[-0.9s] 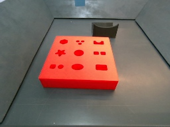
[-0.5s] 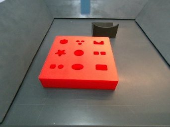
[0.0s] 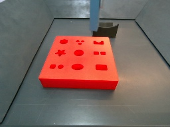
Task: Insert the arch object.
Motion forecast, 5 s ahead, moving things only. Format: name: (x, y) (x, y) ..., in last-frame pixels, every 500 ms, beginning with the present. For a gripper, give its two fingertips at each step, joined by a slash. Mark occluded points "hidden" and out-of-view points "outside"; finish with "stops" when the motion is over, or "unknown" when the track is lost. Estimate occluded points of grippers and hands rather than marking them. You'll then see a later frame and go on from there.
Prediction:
blue arch peg: (95, 15) (101, 20) (106, 21) (109, 22) (108, 23) (105, 25) (104, 27) (104, 28) (102, 31) (101, 34) (99, 37)
gripper: (103, 7)/(90, 6) (109, 18)/(98, 16) (115, 20)/(106, 17) (114, 21)/(107, 17) (111, 23)/(108, 18) (106, 25)/(106, 21) (104, 28)/(104, 23) (104, 28)/(104, 24) (102, 30)/(101, 26) (101, 32)/(101, 28) (100, 39)/(99, 34)

